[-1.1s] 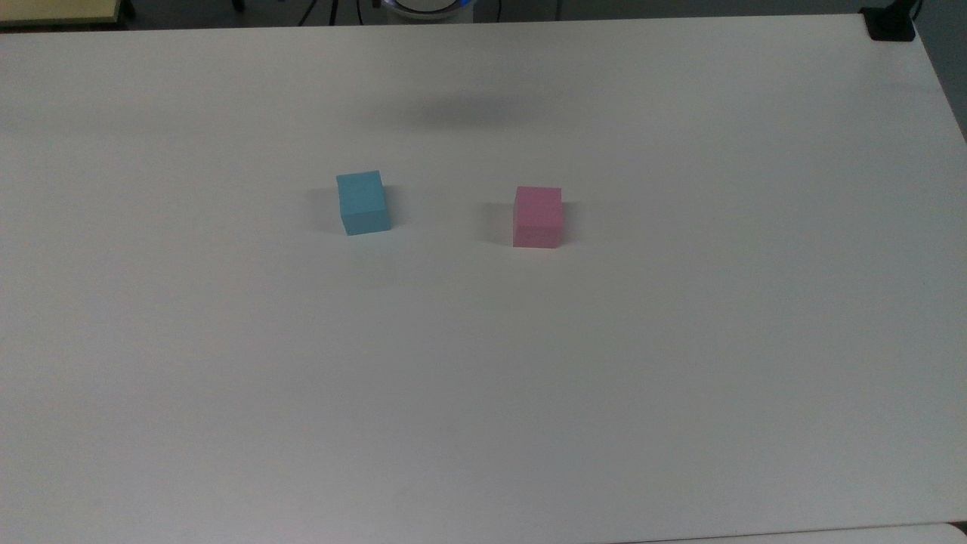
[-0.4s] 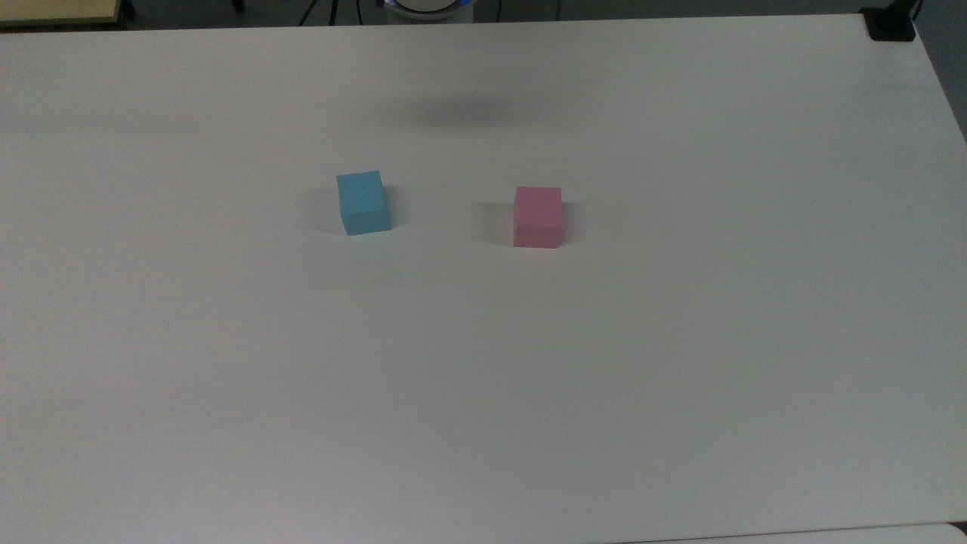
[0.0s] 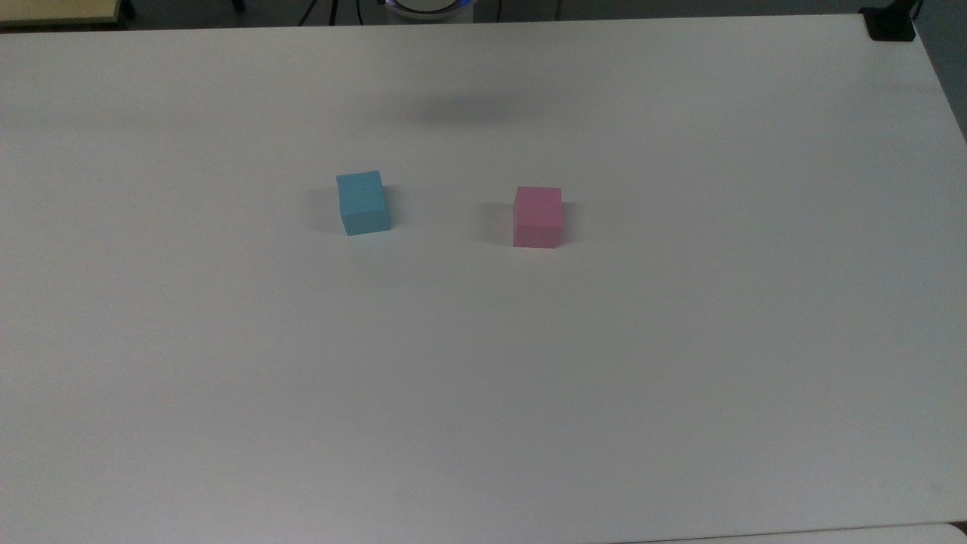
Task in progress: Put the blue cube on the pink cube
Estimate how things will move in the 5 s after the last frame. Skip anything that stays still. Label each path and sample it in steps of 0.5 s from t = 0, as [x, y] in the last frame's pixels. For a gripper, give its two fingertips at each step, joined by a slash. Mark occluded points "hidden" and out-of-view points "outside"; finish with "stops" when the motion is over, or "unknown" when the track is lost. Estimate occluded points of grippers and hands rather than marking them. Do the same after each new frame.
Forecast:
blue cube: [363, 202] [363, 202] [363, 202] [363, 202] [363, 202] [367, 202] [399, 191] [456, 175] [520, 170] [531, 182] [536, 193]
black two-finger gripper: outside outside [290, 53]/[377, 45] [300, 142]/[378, 134] [319, 177]/[391, 173] [340, 202]/[399, 203] [376, 194]/[422, 195] [432, 177]/[481, 180] [496, 166]/[544, 176] [506, 177]/[557, 188] [507, 185]/[580, 200]

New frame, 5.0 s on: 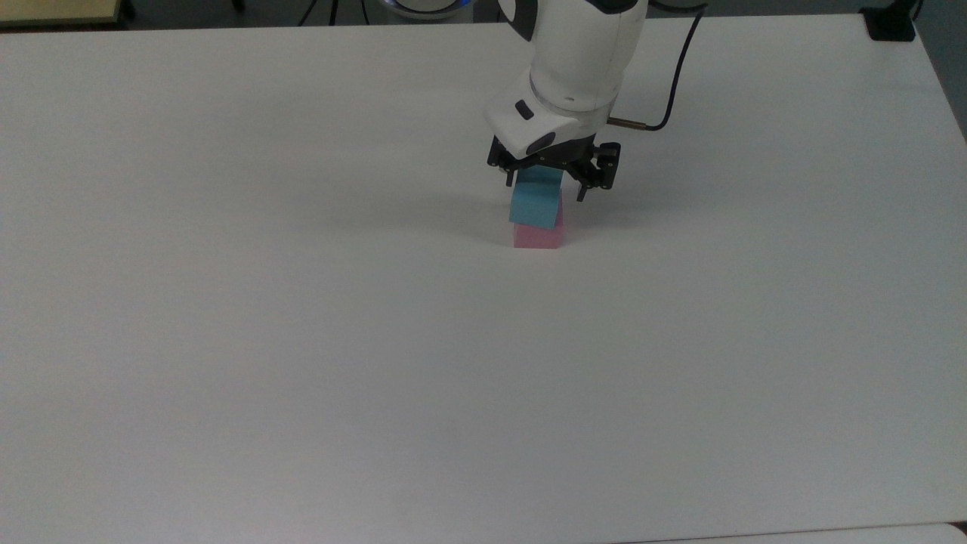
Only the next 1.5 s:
black two-finger gripper: [508, 186]/[580, 201] [492, 159]/[570, 177] [416, 56]/[500, 83] outside

